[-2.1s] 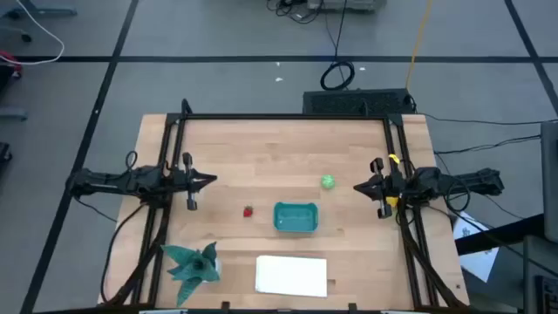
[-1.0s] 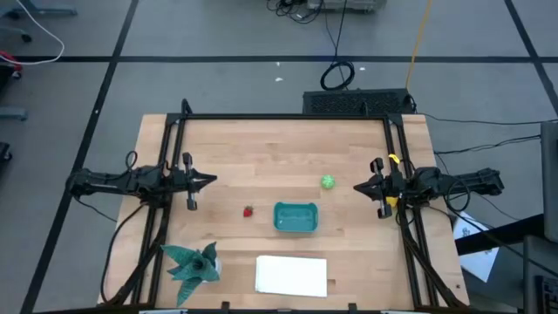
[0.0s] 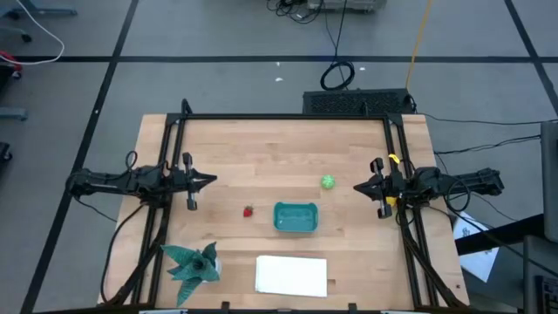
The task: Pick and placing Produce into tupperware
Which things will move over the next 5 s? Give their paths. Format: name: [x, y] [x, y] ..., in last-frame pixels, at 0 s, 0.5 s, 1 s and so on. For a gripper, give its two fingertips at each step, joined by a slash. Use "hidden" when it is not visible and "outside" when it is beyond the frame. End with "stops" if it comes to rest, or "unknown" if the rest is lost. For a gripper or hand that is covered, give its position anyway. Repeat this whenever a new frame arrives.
robot's left gripper: [217, 178]/[217, 179] [217, 178]/[217, 179] [217, 178]/[217, 179] [217, 178]/[217, 179] [217, 177]/[217, 178] [215, 174]/[215, 175] [217, 181]/[217, 183] [217, 174]/[217, 175] [216, 173]/[216, 174] [223, 171]/[223, 172] [232, 175]/[232, 176]
robot's right gripper: [353, 189]/[353, 189] [353, 189]/[353, 189] [353, 189]/[353, 189] [353, 189]/[353, 189] [354, 188]/[354, 188] [355, 184]/[355, 184] [350, 180]/[350, 180] stops

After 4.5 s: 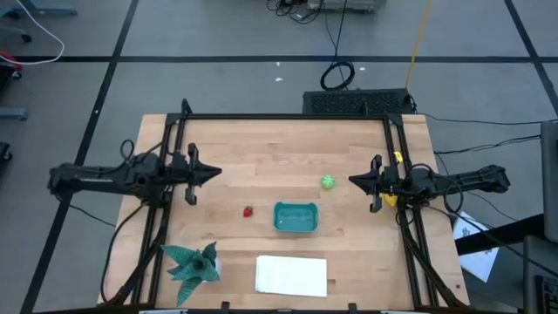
robot's left gripper: [223, 171]/[223, 172] [232, 175]/[232, 176] [238, 174]/[238, 175] [245, 171]/[245, 172] [245, 165]/[245, 167] [257, 167]/[257, 168] [258, 175]/[258, 176] [252, 185]/[252, 186] [247, 191]/[247, 192] [247, 197]/[247, 198] [247, 196]/[247, 197]

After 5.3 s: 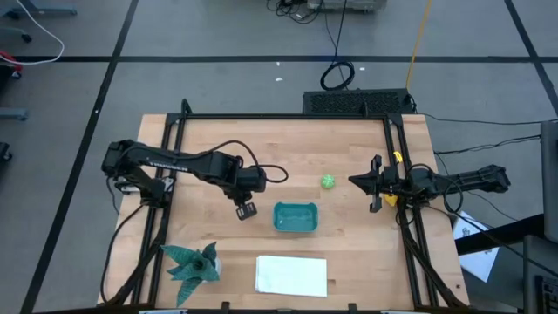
robot's left gripper: [247, 196]/[247, 198] [247, 199]/[247, 201] [244, 197]/[247, 213] [244, 196]/[248, 214] [243, 200]/[248, 217] [242, 202]/[250, 216] stops

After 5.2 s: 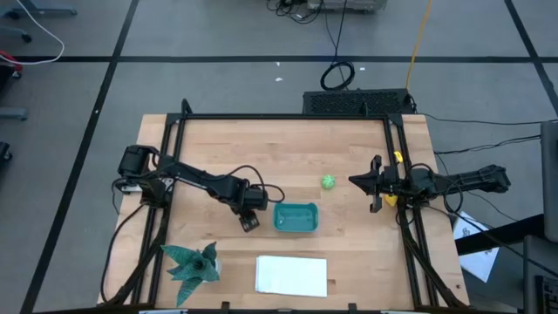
red strawberry: hidden hidden hidden hidden hidden hidden [263, 182] [272, 179] [284, 177] [295, 188] [296, 200]
robot's left gripper: [246, 206]/[250, 217] [251, 208]/[254, 215] [256, 203]/[258, 211] [257, 199]/[258, 207] [255, 191]/[256, 199] [251, 183]/[253, 191] [262, 181]/[264, 189] [271, 181]/[273, 188] [284, 176]/[286, 183] [297, 184]/[298, 192] [294, 200]/[293, 208]

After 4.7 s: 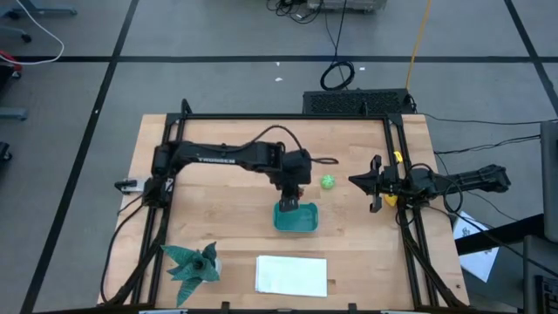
red strawberry: [299, 192] [294, 205] hidden hidden hidden hidden hidden hidden hidden [286, 215] [286, 213]
robot's left gripper: [298, 191]/[298, 199] [292, 204]/[291, 212] [289, 205]/[288, 213] [290, 207]/[289, 215] [289, 209]/[289, 216] [289, 207]/[289, 214] [288, 207]/[287, 214] stops

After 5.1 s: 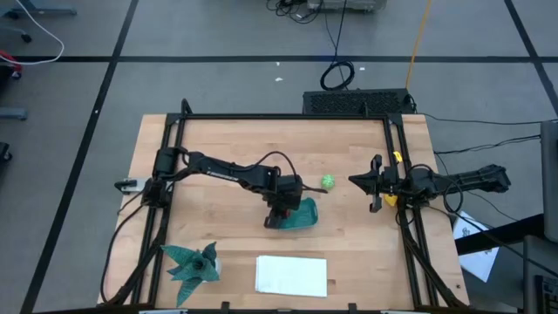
robot's left gripper: [288, 210]/[285, 217] [287, 208]/[285, 216] [285, 204]/[284, 211] [283, 203]/[283, 210] [280, 206]/[279, 213] [281, 204]/[280, 212] [282, 202]/[279, 215] [287, 197]/[284, 210] [285, 196]/[283, 206] [283, 200]/[283, 201] [285, 190]/[284, 191]

